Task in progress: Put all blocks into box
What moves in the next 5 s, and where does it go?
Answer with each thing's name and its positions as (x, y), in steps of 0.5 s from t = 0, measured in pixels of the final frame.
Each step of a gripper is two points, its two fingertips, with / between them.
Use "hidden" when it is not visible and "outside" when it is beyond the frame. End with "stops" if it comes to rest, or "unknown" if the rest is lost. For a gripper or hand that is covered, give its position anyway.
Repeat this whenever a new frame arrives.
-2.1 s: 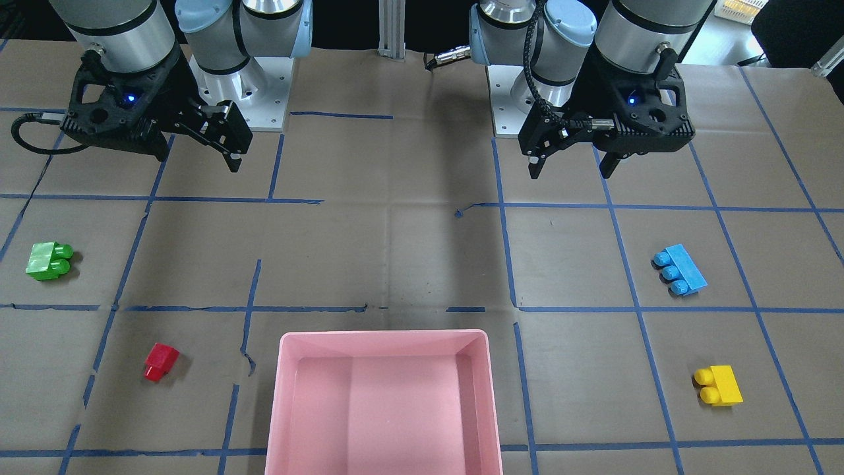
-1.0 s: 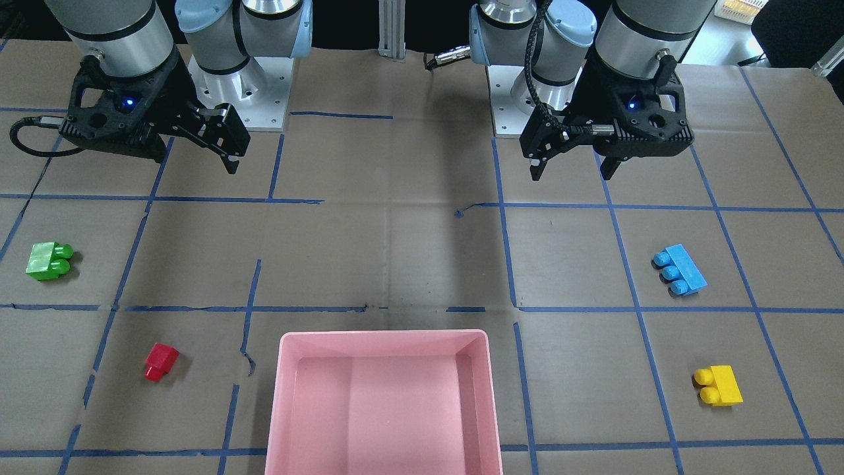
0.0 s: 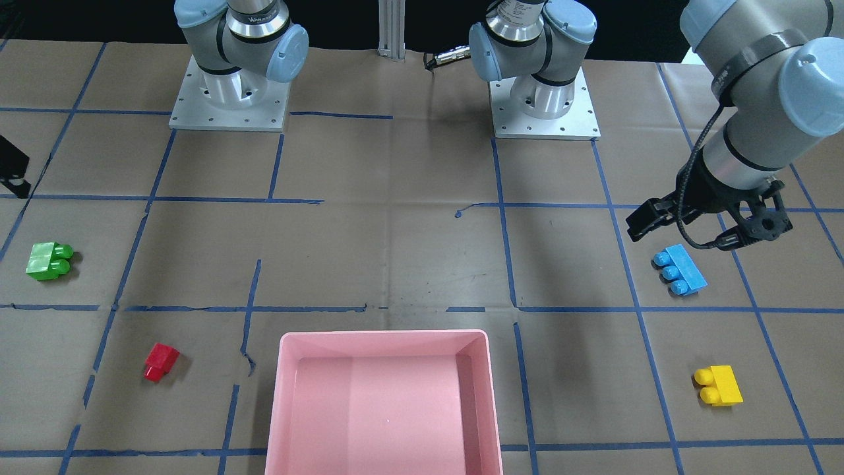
green block: (50, 261) (50, 261) (50, 261) (50, 261) (50, 261) (42, 264) (24, 271) (11, 285) (7, 313) (21, 336) (79, 349)
blue block: (679, 269) (679, 269) (679, 269) (679, 269) (679, 269) (683, 270) (691, 271) (673, 292) (615, 342) (561, 381) (520, 393)
robot's left gripper: (678, 221)/(631, 237) (699, 268)/(656, 282) (703, 293)/(662, 306) (701, 290)/(661, 302) (700, 267)/(661, 277) (697, 265)/(660, 274) (685, 271)/(668, 275) (676, 282)/(670, 284) (640, 317)/(632, 317) (519, 389)/(509, 386) (442, 403)/(429, 398)
robot's right gripper: (26, 194)/outside outside (5, 235)/outside (49, 254)/outside (67, 258)/(20, 261) (66, 257)/(30, 260) (57, 260)/(26, 262) (10, 284)/outside outside (51, 327)/(4, 328) (118, 338)/(72, 336)

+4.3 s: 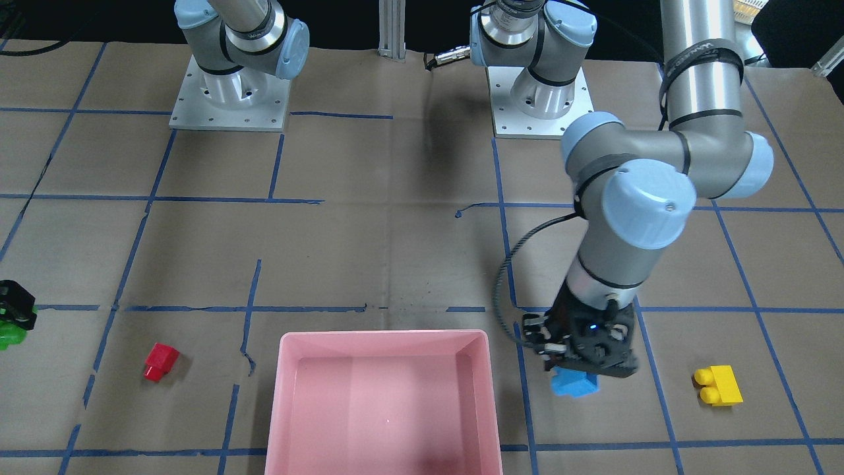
green block: (4, 332) (61, 345) (119, 358) (176, 370) (251, 386) (329, 403) (375, 411) (378, 410) stops
blue block: (574, 377) (532, 390) (491, 402) (450, 414) stops
yellow block: (719, 385) (719, 385) (719, 385) (719, 385) (719, 385) (719, 385) (718, 386) (715, 386) (713, 387) (680, 388) (577, 390)
robot's left gripper: (561, 366)/(551, 365) (449, 406)/(438, 402) (460, 406)/(421, 390) (593, 415)/(526, 402) (719, 389)/(662, 393) (754, 381)/(703, 386) (744, 380)/(696, 385) (735, 380)/(688, 385) (721, 381)/(690, 384) (690, 381)/(657, 383) (563, 383)/(527, 385)
robot's right gripper: (28, 322)/outside (100, 335)/(54, 334) (149, 342)/(104, 338) (204, 360)/(160, 355) (321, 393)/(280, 386) (369, 397)/(330, 391) (359, 395)/(300, 386) (276, 379)/(210, 372) (163, 364)/(93, 364) (148, 356)/(88, 353) (171, 363)/(118, 358)

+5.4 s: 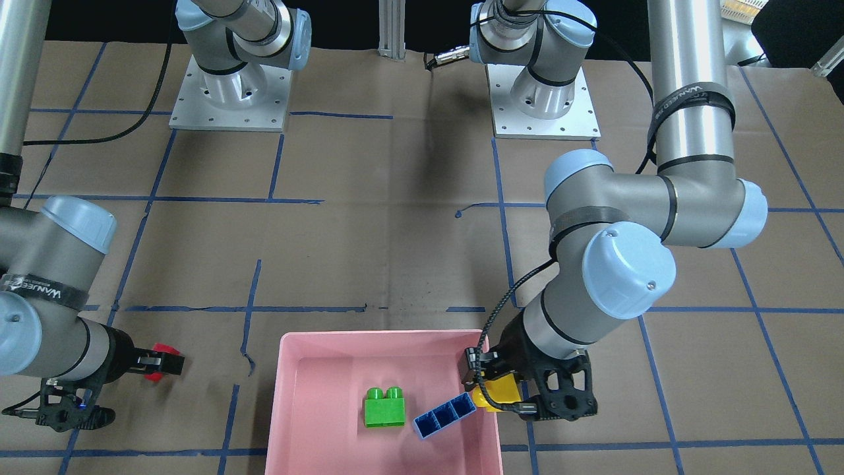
yellow block: (497, 391) (460, 382) (422, 374) (406, 371) stops
red block: (161, 362) (144, 376) (126, 390) (114, 397) (172, 390) (289, 375) (360, 368) (367, 369) stops
robot's left gripper: (471, 384)/(434, 386) (466, 373)/(410, 372) (516, 311)/(455, 308) (576, 222)/(510, 219) (594, 198)/(527, 198) (595, 186)/(527, 185) stops
robot's right gripper: (181, 363)/(133, 358) (179, 360)/(147, 357) (151, 378)/(131, 377) (114, 392)/(91, 390) (192, 387)/(167, 383) (332, 364)/(310, 359) (369, 366)/(316, 354) (348, 371)/(289, 369) (272, 348)/(206, 345) (242, 250)/(176, 243) (246, 183)/(181, 176)

